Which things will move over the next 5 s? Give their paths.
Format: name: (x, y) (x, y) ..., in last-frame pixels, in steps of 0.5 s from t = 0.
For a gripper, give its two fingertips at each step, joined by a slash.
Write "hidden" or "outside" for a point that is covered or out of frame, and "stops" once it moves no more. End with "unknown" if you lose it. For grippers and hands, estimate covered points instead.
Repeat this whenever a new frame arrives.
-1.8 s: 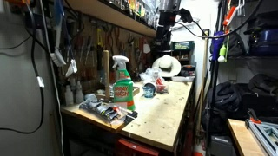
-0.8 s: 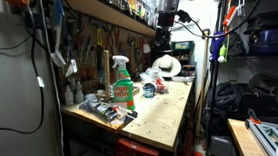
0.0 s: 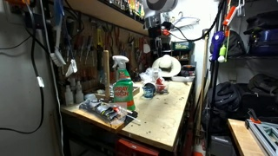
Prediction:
gripper: (160, 56)/(157, 58) (159, 58)/(156, 59) (158, 59)/(156, 59) (160, 66)/(160, 66) (157, 76)/(156, 75) (157, 77)/(155, 77) (152, 77)/(149, 78) (152, 79)/(147, 80) (153, 81)/(148, 82) (153, 82)/(148, 84) (153, 84)/(150, 85)

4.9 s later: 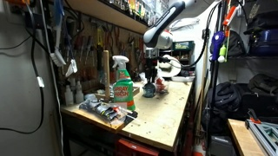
round metal tin: (149, 89) (149, 87) (148, 85) (151, 80) (157, 74) (179, 67) (179, 70) (178, 73) (177, 77) (182, 84) (183, 90)
gripper: (153, 83)/(149, 85) (152, 84)/(150, 85) (150, 81)/(148, 82) (151, 76)/(149, 77) (160, 71)/(158, 71) (180, 65)/(180, 62) (180, 69)/(180, 65) (177, 77)/(177, 73) (176, 76)/(176, 72) (181, 82)/(181, 79) (185, 91)/(185, 86)

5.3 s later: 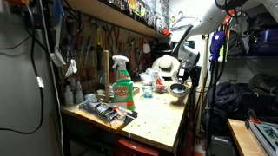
round metal tin: (178, 91) (169, 91) (166, 93) (164, 95) (162, 97) stops
gripper: (180, 91)/(180, 86) (172, 92)/(173, 86) (166, 95)/(166, 91) (164, 97)/(164, 93) (166, 98)/(165, 90) (168, 98)/(166, 89) (168, 95)/(166, 87) (173, 93)/(170, 89) (177, 88)/(175, 85) (188, 78)/(185, 75) (194, 62)/(189, 58)

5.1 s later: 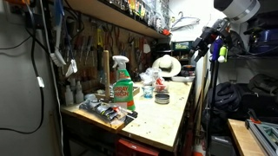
gripper: (195, 62)/(189, 58) (194, 64)/(189, 60) (189, 60)/(183, 56) (177, 53)/(168, 51) (173, 54)/(163, 53) (171, 55)/(161, 54) (170, 55)/(160, 56) (168, 56)/(158, 57) (164, 61)/(155, 62) (165, 62)/(155, 64) (165, 64)/(155, 66)

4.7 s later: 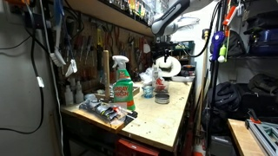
slim white bottle: (156, 76) (156, 76) (156, 76) (156, 76) (156, 76) (156, 76) (156, 76) (156, 75) (161, 74) (170, 72) (180, 70)
gripper: (165, 63)/(156, 65) (164, 64)/(155, 67) (164, 65)/(156, 68) (164, 65)/(156, 68) (162, 65)/(154, 67) (160, 67)/(153, 69) (158, 69)/(154, 70) (158, 70)/(155, 70) (162, 67)/(159, 68) (172, 65)/(169, 66) (181, 61)/(179, 62)

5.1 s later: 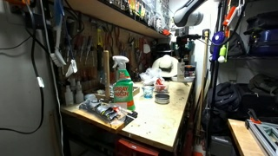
slim white bottle: (181, 70) (183, 73) (184, 75) (181, 75) (178, 75) (173, 77) (168, 79) (164, 82) (163, 85) stops
gripper: (182, 61)/(180, 62) (186, 64)/(185, 65) (184, 65)/(183, 66) (180, 63)/(179, 64) (180, 64)/(179, 64) (174, 65)/(173, 66) (169, 67)/(168, 68) (166, 71)/(165, 72) (165, 73)/(164, 74) (163, 74)/(162, 75) (163, 75)/(162, 76)

